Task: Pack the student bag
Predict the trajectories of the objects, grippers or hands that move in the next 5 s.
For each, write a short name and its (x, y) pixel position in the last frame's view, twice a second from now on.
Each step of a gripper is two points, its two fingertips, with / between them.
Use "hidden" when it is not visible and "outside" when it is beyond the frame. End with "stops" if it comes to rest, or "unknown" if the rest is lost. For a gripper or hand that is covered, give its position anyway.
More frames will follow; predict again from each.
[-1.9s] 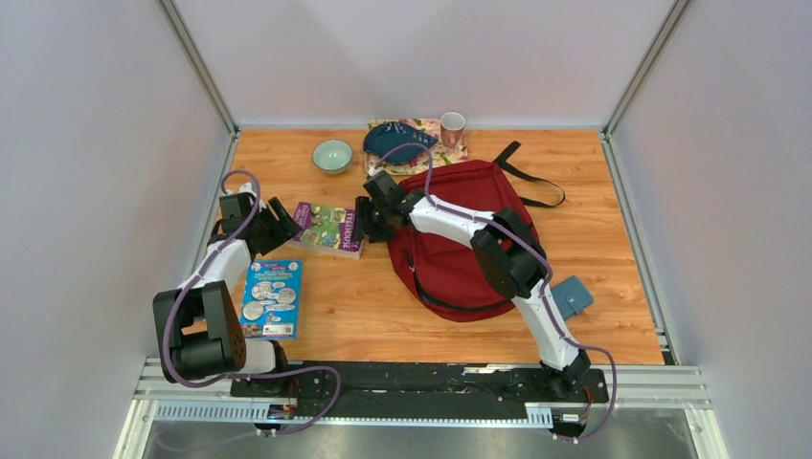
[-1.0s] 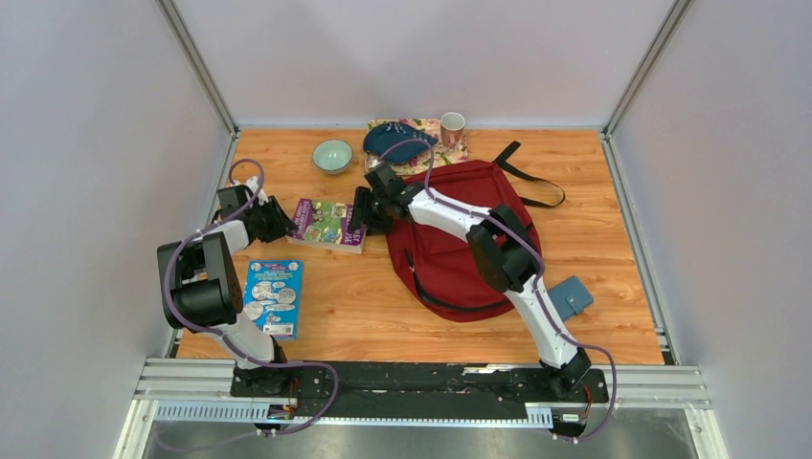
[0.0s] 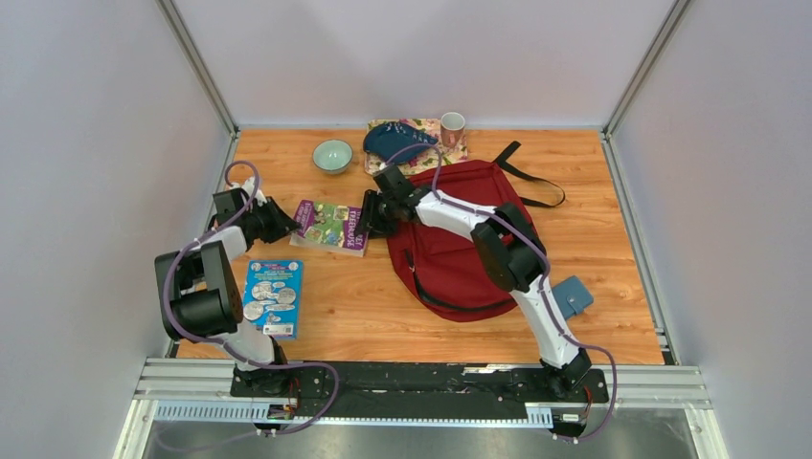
purple paperback book: (330, 228) (312, 223) (343, 201) (365, 222) (375, 229) (382, 232) (393, 239) (397, 231) (400, 227) (402, 227) (395, 205)
robot's left gripper: (299, 227)/(301, 226) (294, 204)/(296, 203) (310, 179)/(311, 179) (338, 191)/(339, 192) (354, 198)/(354, 200) (362, 198)/(361, 200) (360, 187)/(367, 193) (378, 211)/(382, 219) (388, 214)/(385, 226) (391, 219)/(390, 222) (385, 201)/(387, 202)
robot's right gripper: (356, 232)/(368, 235) (369, 228)/(386, 232) (384, 225)/(402, 224) (397, 224)/(413, 214) (397, 238)/(408, 221) (390, 231)/(394, 224) (400, 237)/(403, 234) (407, 221)/(410, 219) (406, 231)/(406, 226) (410, 219)/(415, 209) (459, 224)/(480, 227)

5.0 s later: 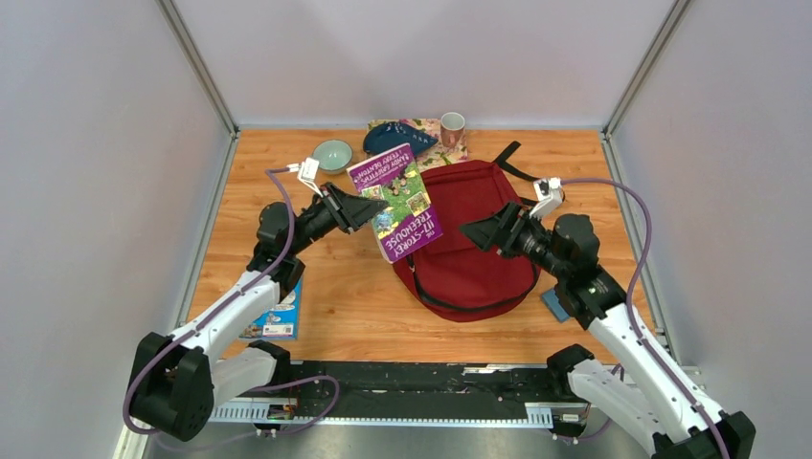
purple paperback book: (395, 203) (407, 205) (413, 202) (417, 202) (422, 200) (533, 194) (584, 218) (584, 223) (580, 223) (579, 223) (580, 230)
robot's left gripper: (384, 201)/(387, 201) (396, 206)/(398, 204) (402, 201)/(402, 199) (407, 203)/(407, 201) (410, 203)/(410, 199) (440, 205)/(456, 211) (472, 291)/(484, 314) (483, 295)/(492, 313) (489, 302)/(493, 310) (491, 306)/(491, 306) (490, 290)/(490, 290)
robot's right gripper: (460, 226)/(480, 229) (444, 231)/(455, 240) (434, 230)/(442, 239) (433, 220)/(435, 228) (437, 220)/(438, 223) (528, 223)/(532, 226) (578, 244)/(584, 249) (576, 249)/(582, 255) (572, 249)/(578, 254) stops

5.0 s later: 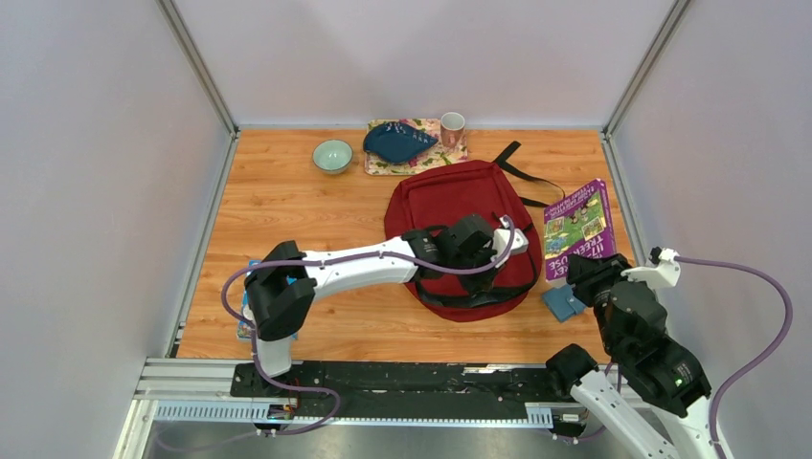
purple paperback book: (580, 231) (569, 250) (558, 268) (552, 281) (520, 289) (480, 264) (479, 249) (472, 234) (466, 226) stops
robot's left gripper: (490, 288)/(490, 288) (485, 263)/(485, 263) (485, 237)/(485, 237) (487, 223)/(487, 223) (486, 202)/(486, 202) (482, 214)/(482, 214) (484, 216)/(484, 216) (485, 217)/(485, 217) (488, 220)/(488, 220) (480, 224)/(480, 224) (478, 224)/(478, 224)
robot's right gripper: (572, 256)/(578, 261) (573, 270)/(579, 275) (555, 287)/(561, 292) (554, 299)/(559, 304) (526, 310)/(529, 315) (485, 276)/(487, 282) (482, 257)/(483, 263) (472, 244)/(472, 251) (456, 224)/(458, 235) (456, 246)/(467, 266) (471, 262)/(471, 262)

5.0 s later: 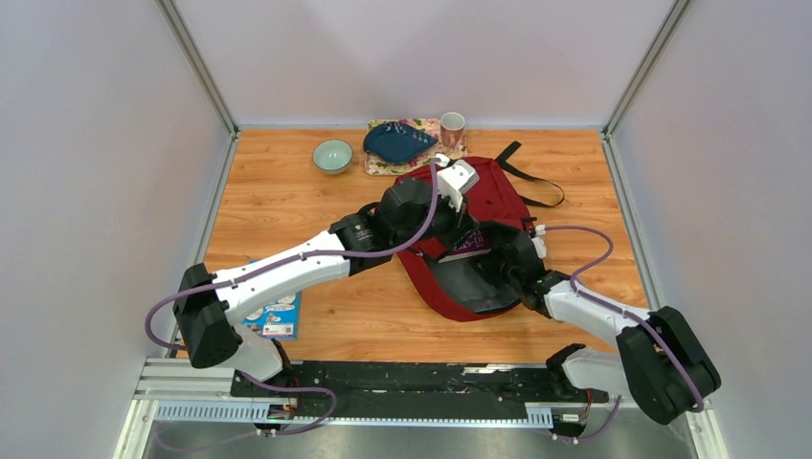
blue book: (272, 299) (272, 299) (272, 299) (272, 299) (272, 299) (272, 299) (273, 299) (290, 294) (322, 291) (334, 291) (339, 292)
robot's left gripper: (478, 224)/(478, 224) (474, 227)/(474, 227) (469, 238)/(469, 238) (462, 259)/(478, 276) (334, 236)/(363, 238) (230, 274)/(256, 255) (238, 303)/(259, 281) (266, 292)/(283, 273) (296, 293)/(309, 276) (307, 295)/(325, 281) (315, 295)/(331, 286)
robot's right gripper: (471, 261)/(471, 261) (465, 250)/(466, 251) (495, 257)/(504, 267) (538, 250)/(549, 263) (468, 249)/(484, 256) (405, 281)/(424, 279) (398, 291)/(416, 288) (385, 296)/(404, 294) (360, 292)/(381, 291) (351, 288)/(372, 287) (350, 289)/(369, 288)

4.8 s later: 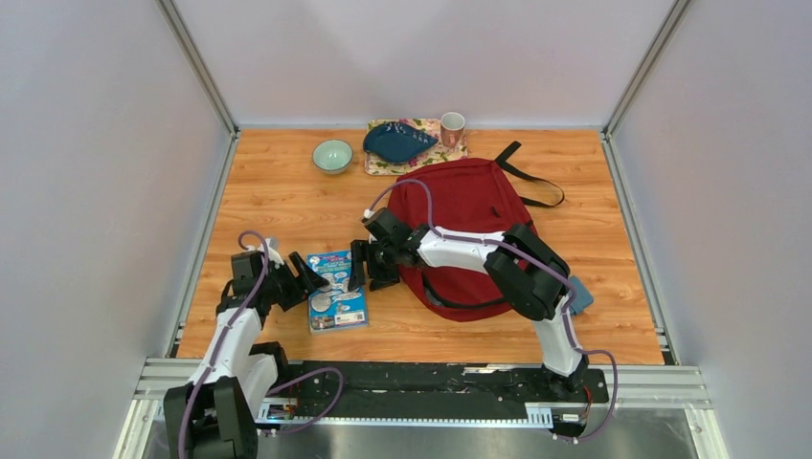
blue book: (337, 292) (341, 292) (344, 292) (345, 289) (348, 285) (353, 264) (366, 255) (381, 245) (391, 241) (394, 250) (394, 261)
robot's left gripper: (310, 295)/(327, 283) (317, 296)/(328, 291) (318, 294)/(331, 289) (322, 289)/(333, 285) (328, 283)/(328, 283) (333, 262)/(333, 262) (348, 240)/(348, 240) (357, 236)/(357, 236) (359, 232)/(366, 237) (372, 230)/(374, 238) (389, 236)/(385, 247)
robot's right gripper: (350, 288)/(371, 288) (351, 288)/(370, 288) (352, 288)/(371, 288) (354, 287)/(372, 288) (355, 287)/(375, 287) (369, 269)/(390, 268) (383, 253)/(400, 250) (387, 254)/(394, 251) (397, 260)/(399, 258) (398, 266)/(399, 263) (403, 284)/(402, 280)

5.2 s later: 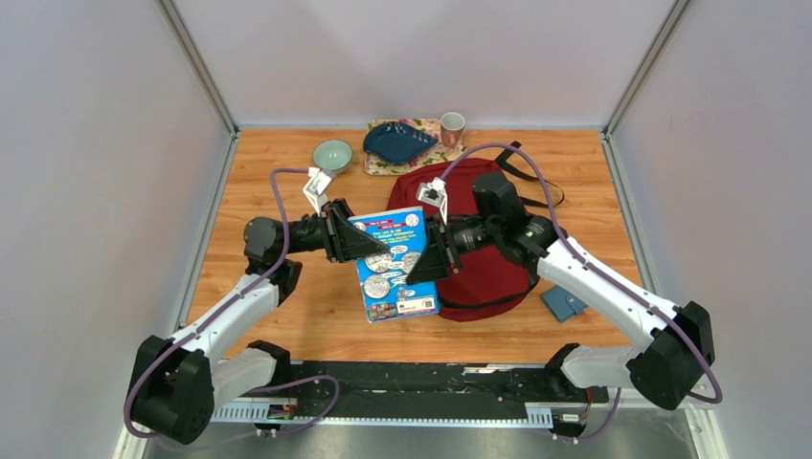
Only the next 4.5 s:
blue book: (395, 265) (389, 254) (379, 248) (373, 235) (373, 228) (382, 227) (394, 228) (441, 221) (524, 217) (575, 226)
robot's left gripper: (390, 243)/(389, 246) (388, 239)/(389, 241) (365, 229)/(369, 230) (356, 223)/(357, 222) (354, 215)/(354, 215) (362, 219)/(362, 219) (364, 220)/(363, 220) (373, 221)/(386, 222) (419, 245)/(439, 260) (480, 280)/(490, 309)
robot's right gripper: (406, 280)/(407, 276) (419, 249)/(432, 242) (448, 249)/(466, 248) (427, 263)/(438, 267) (414, 253)/(421, 258) (400, 252)/(405, 257) (398, 252)/(399, 253) (442, 243)/(446, 245) (535, 242)/(541, 245) (566, 253)/(573, 258)

